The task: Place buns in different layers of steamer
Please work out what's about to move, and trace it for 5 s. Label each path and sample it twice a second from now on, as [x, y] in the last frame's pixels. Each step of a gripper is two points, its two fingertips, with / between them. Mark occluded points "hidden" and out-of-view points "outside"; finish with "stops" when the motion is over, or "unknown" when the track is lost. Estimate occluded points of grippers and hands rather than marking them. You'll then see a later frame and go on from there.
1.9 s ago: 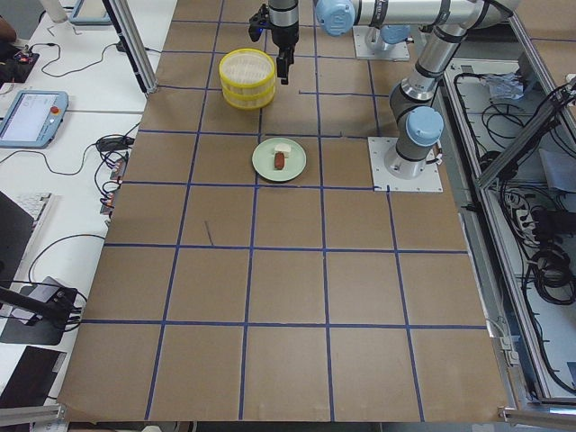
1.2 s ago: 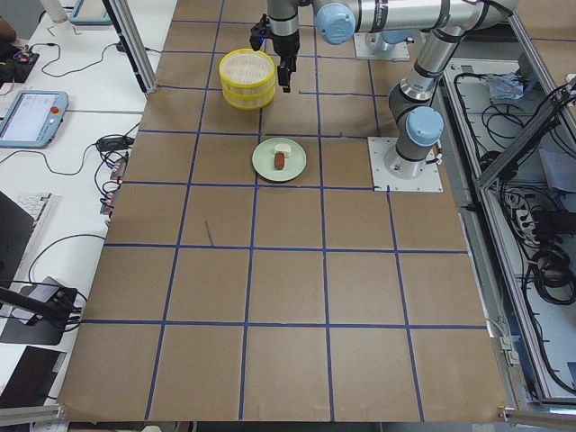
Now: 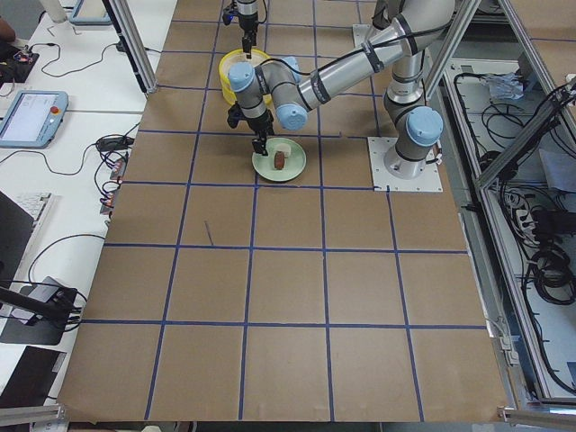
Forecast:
yellow steamer layer: [247, 71] [247, 69] [247, 64] [252, 46] [261, 17] [267, 3] [270, 0] [271, 1] hidden hidden [277, 0]
white bun: [283, 149] [283, 148] [284, 148] [285, 147] [287, 146] [288, 146] [284, 145] [275, 126] [260, 85] [250, 72] [244, 84]
robot's left gripper: [267, 155]/[273, 136] [272, 156]/[275, 137] [276, 153]/[278, 133] [277, 149]/[278, 129] [279, 149]/[281, 130] [285, 153]/[286, 135] [284, 151]/[285, 143] [274, 135]/[274, 133] [261, 80]/[261, 79] [247, 68]/[247, 63] [244, 76]/[245, 57]
robot's right gripper: [249, 59]/[254, 47] [250, 61]/[252, 54] [251, 55]/[251, 54] [257, 27]/[257, 26] outside outside outside stops

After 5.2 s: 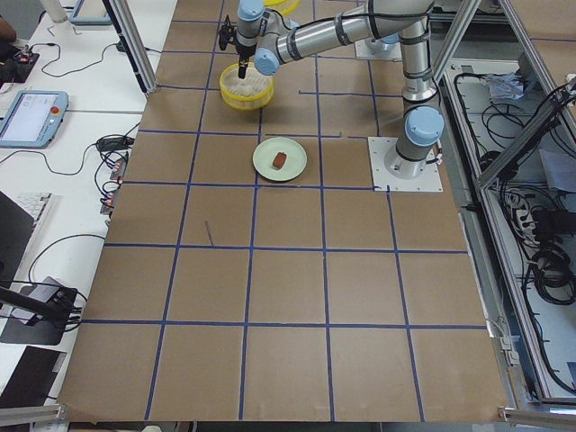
yellow steamer layer: [277, 0] [266, 17] [256, 35] [245, 52] [246, 60] [246, 68] stops
brown bun: [279, 160] [279, 160] [279, 160] [279, 160] [279, 161] [279, 161] [268, 140] [258, 118] [253, 99] [248, 81] [247, 77]
robot's left gripper: [242, 79]/[244, 60] [237, 101]/[244, 84] [257, 133]/[262, 117] [272, 156]/[277, 140] [280, 165]/[283, 149] [282, 166]/[283, 155] [271, 149]/[272, 147] [256, 101]/[257, 99] [249, 80]/[250, 78] stops
robot's right gripper: outside outside [259, 9]/[260, 8] [253, 36]/[254, 35] [251, 50]/[252, 49] [254, 55]/[255, 54] stops

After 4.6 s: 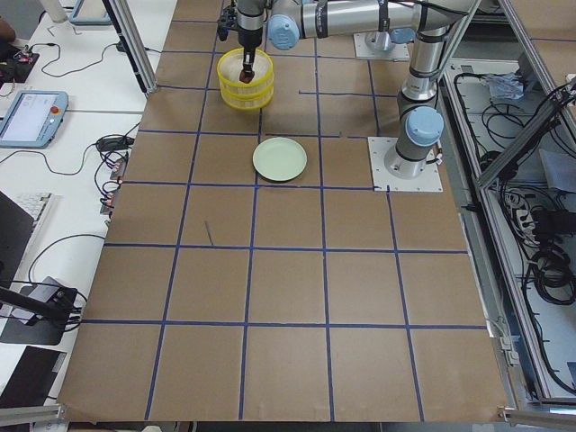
brown bun: [247, 76] [248, 78] [249, 81] [249, 84] [250, 87] [247, 82] [245, 76] [244, 68] [243, 59] [249, 62] [257, 67]
robot's left gripper: [249, 78]/[249, 75] [252, 80]/[252, 77] [252, 82]/[253, 80] [252, 85]/[253, 83] [252, 89]/[253, 87] [251, 91]/[251, 89] [248, 78]/[248, 76] [248, 69]/[248, 66] [245, 60]/[244, 57] [246, 61]/[242, 50] [245, 64]/[240, 43]
robot's right gripper: [252, 56]/[253, 55] [252, 55]/[253, 54] [252, 56]/[252, 55] [251, 56]/[252, 55] [253, 58]/[255, 55] [255, 60]/[258, 53] [258, 58]/[261, 51] [257, 52]/[260, 45] [256, 14]/[259, 7] outside outside

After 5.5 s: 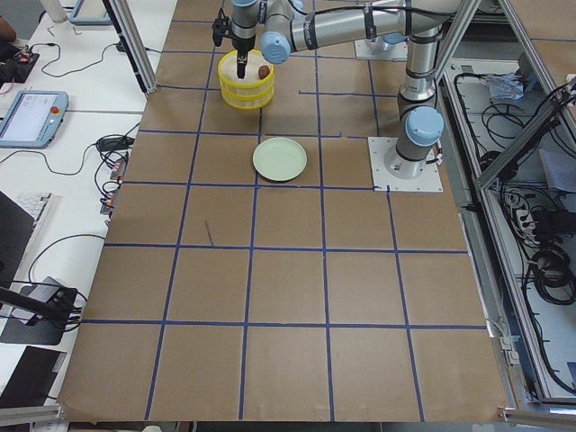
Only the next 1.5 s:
robot's left gripper: [241, 78]/[243, 58] [269, 80]/[271, 61] [280, 76]/[282, 57] [282, 77]/[284, 58]

